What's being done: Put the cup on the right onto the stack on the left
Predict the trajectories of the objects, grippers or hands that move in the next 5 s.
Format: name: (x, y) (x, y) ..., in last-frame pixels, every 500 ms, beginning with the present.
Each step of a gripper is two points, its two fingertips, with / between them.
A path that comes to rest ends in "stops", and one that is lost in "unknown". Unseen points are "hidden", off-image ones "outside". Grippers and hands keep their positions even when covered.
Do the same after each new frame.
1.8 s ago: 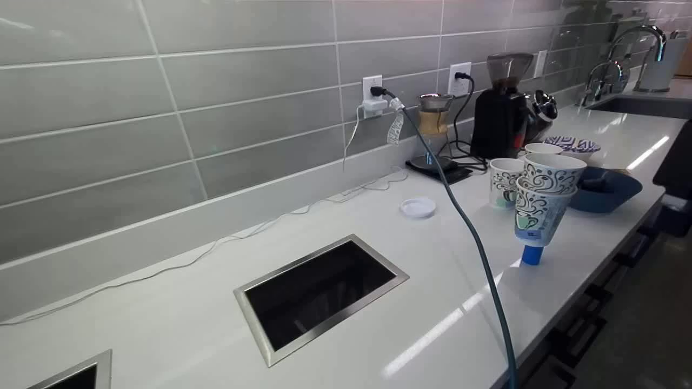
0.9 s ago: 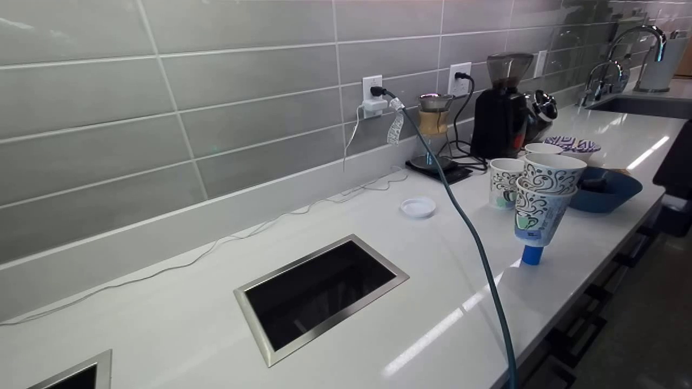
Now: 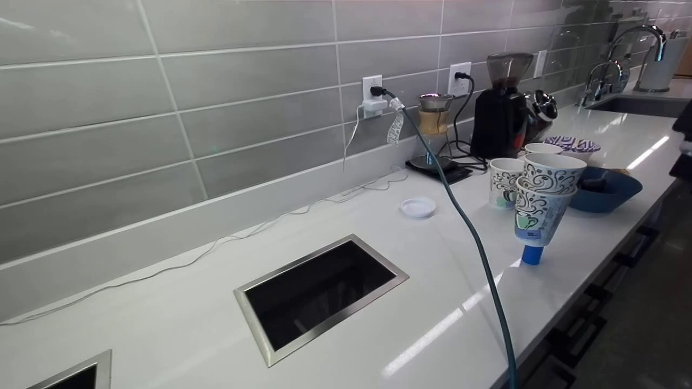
gripper: outside/(686, 182) outside/(670, 137) (676, 108)/(624, 106) (627, 99)/(582, 100) (617, 96)/(574, 98) (611, 105)/(570, 106) (580, 121)/(543, 124) (567, 131)/(535, 135) (557, 138)/(530, 144) (543, 145)/(519, 151) (536, 152)/(522, 156)

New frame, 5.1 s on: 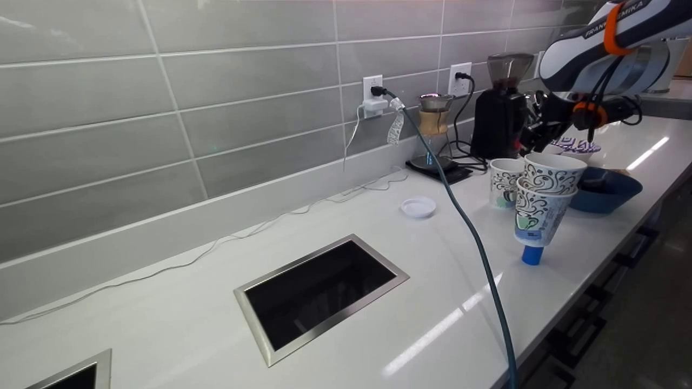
patterned paper cup: (540, 168) (540, 166) (544, 150) (570, 116) (586, 96) (589, 95) (591, 94) (592, 95) (582, 104) (577, 113) (573, 117)
gripper: (536, 152)/(523, 156) (532, 155)/(531, 155) (535, 136)/(535, 136) (554, 99)/(553, 99) (584, 70)/(583, 70) (582, 59)/(581, 60) (575, 67)/(574, 67) (576, 67)/(574, 67) (565, 77)/(564, 77) (560, 88)/(559, 88) (558, 91)/(556, 91)

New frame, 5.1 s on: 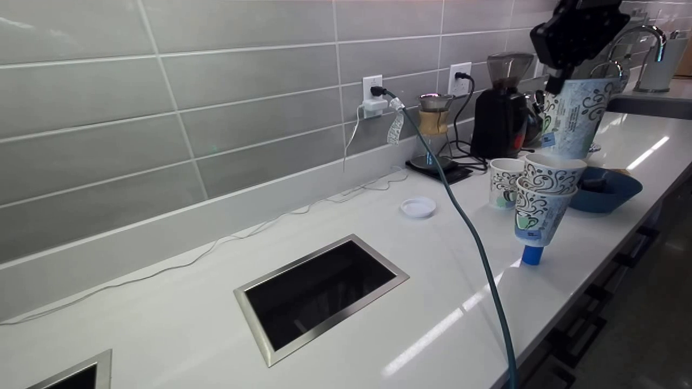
patterned paper cup: (572, 118) (565, 128) (563, 137) (563, 143) (562, 150) (561, 157) (561, 160) (560, 166) (558, 170) (557, 173) (555, 182)
gripper: (556, 91)/(555, 92) (547, 101)/(546, 102) (547, 111)/(545, 112) (545, 119)/(543, 120) (543, 126)/(541, 126) (544, 133)/(542, 134) (543, 135)/(542, 135) (542, 142)/(541, 142) (540, 146)/(538, 146) (539, 148)/(538, 149) (549, 146)/(529, 150)

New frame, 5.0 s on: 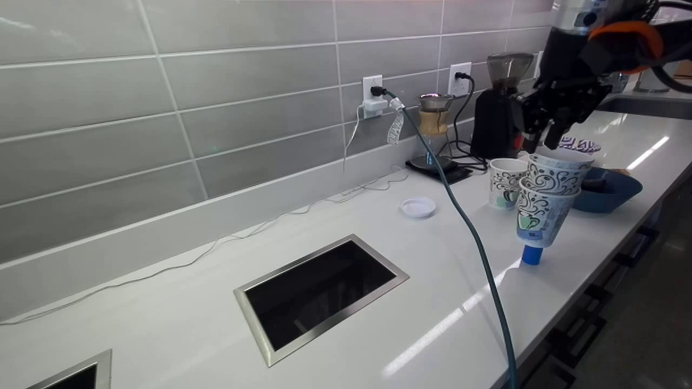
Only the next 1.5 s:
gripper: (549, 146)/(529, 150) (569, 128)/(528, 141) (639, 87)/(614, 105) (672, 69)/(644, 86)

